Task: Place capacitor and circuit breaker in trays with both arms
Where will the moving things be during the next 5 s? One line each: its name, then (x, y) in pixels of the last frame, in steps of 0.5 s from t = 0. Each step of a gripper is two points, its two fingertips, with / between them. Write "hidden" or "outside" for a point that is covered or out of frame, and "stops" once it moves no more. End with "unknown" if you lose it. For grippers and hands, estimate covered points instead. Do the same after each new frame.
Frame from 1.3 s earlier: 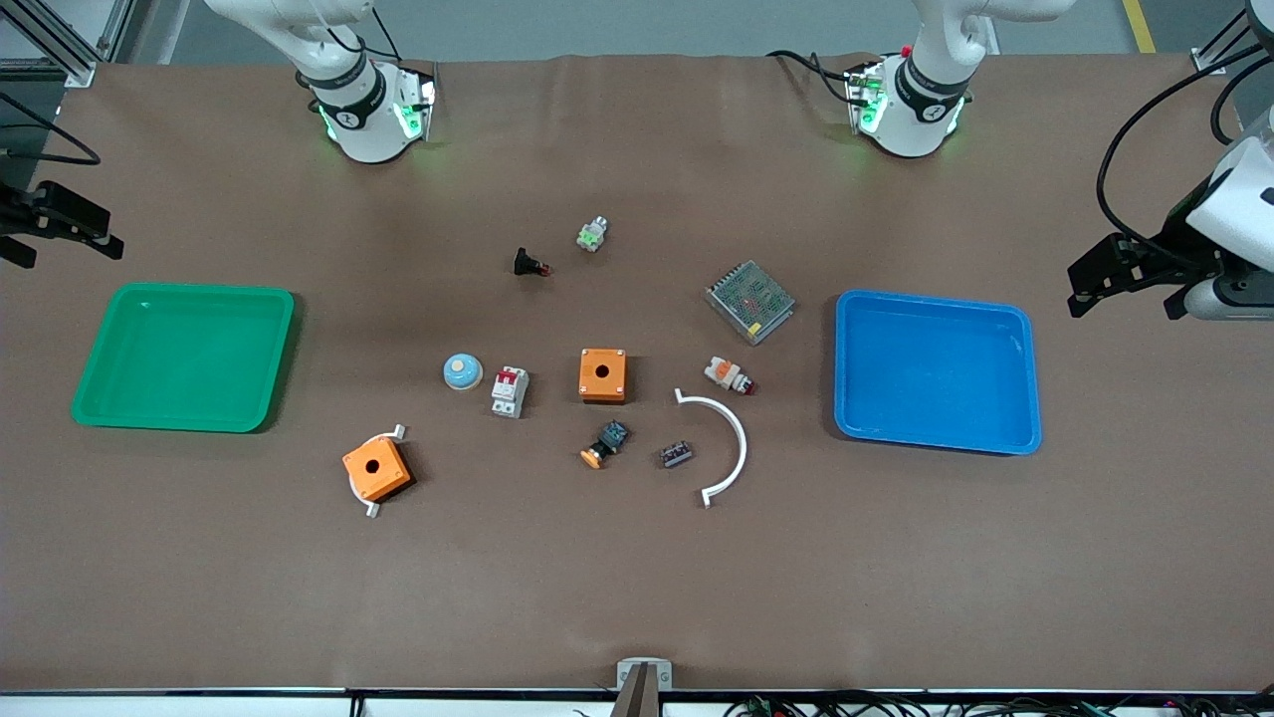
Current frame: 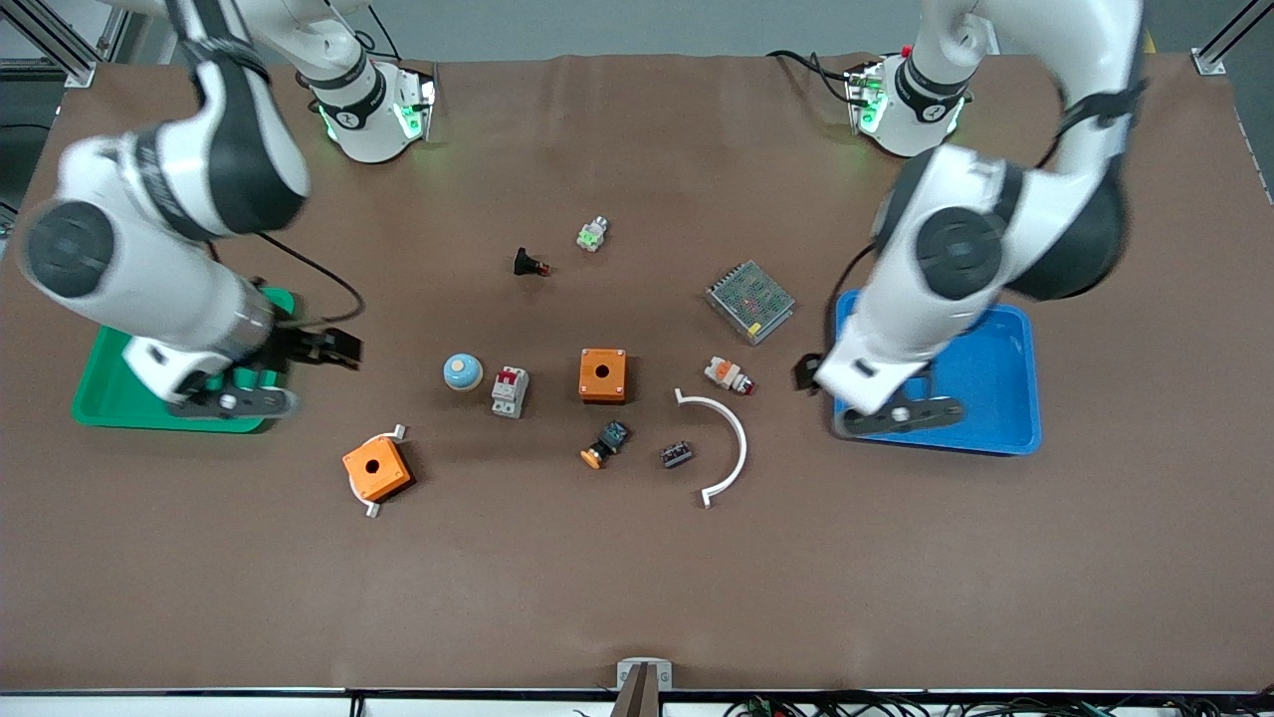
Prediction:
white and red circuit breaker: (510, 392) (510, 392) (510, 392) (510, 392) (505, 392) (434, 386) (363, 380) (269, 366) (229, 356) stops
small black capacitor: (675, 454) (675, 454) (675, 454) hidden hidden hidden hidden hidden hidden hidden (904, 382)
robot's left gripper: (811, 390)/(879, 382) (679, 447)/(736, 431) (654, 464)/(704, 445) (647, 457)/(695, 440) (652, 456)/(679, 447) (657, 460)/(684, 451) (727, 429)/(757, 419) (844, 392)/(875, 387) (899, 381)/(928, 380) (888, 380)/(921, 381) (893, 404)/(949, 406)
robot's right gripper: (288, 366)/(355, 364) (414, 395)/(466, 397) (468, 398)/(513, 400) (483, 395)/(524, 397) (499, 393)/(520, 395) (470, 394)/(493, 396) (360, 385)/(387, 386) (238, 373)/(264, 371) (213, 354)/(235, 349) (201, 353)/(222, 347) (202, 359)/(233, 350)

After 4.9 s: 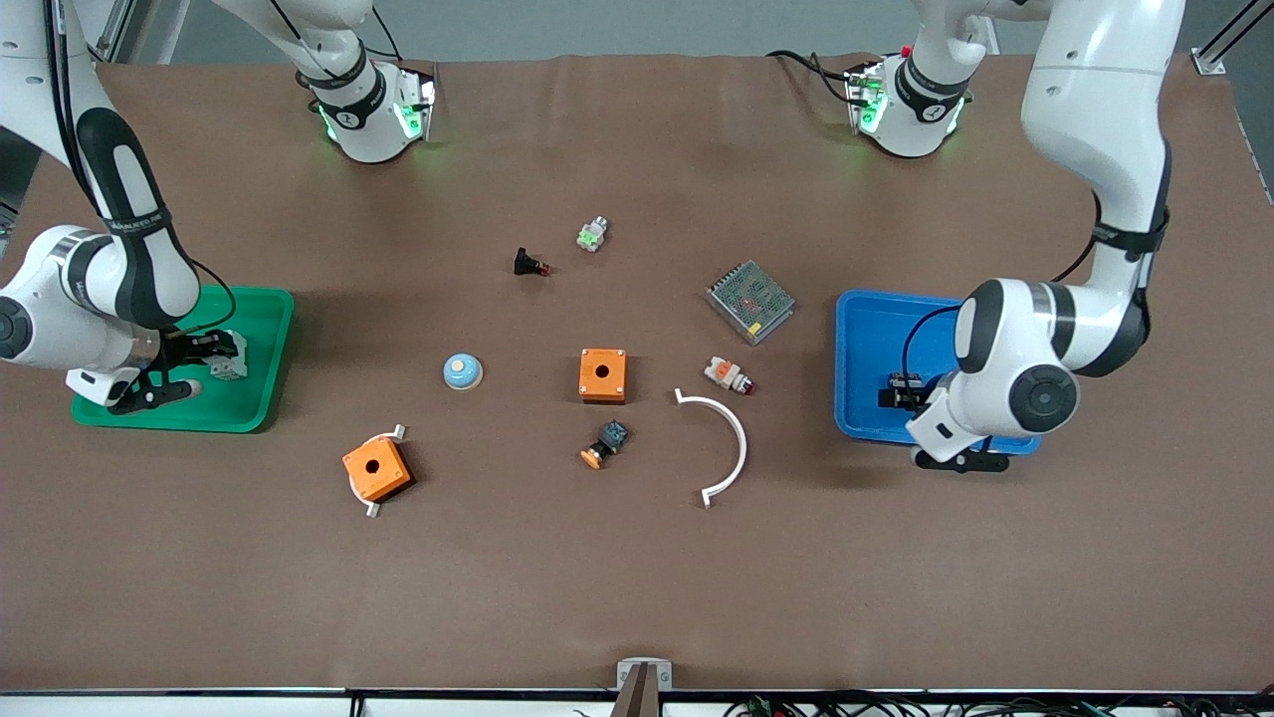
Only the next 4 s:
robot's left gripper: (888, 399)/(942, 401) (959, 405)/(1022, 403) (1045, 370)/(1119, 360) (1069, 331)/(1154, 328) (1081, 320)/(1168, 320) stops
robot's right gripper: (205, 358)/(231, 351) (182, 367)/(233, 349) (204, 338)/(268, 331) (178, 287)/(251, 283) (102, 267)/(180, 267) (59, 264)/(143, 267) (42, 267)/(125, 266) (45, 267)/(128, 263) (33, 266)/(117, 261)

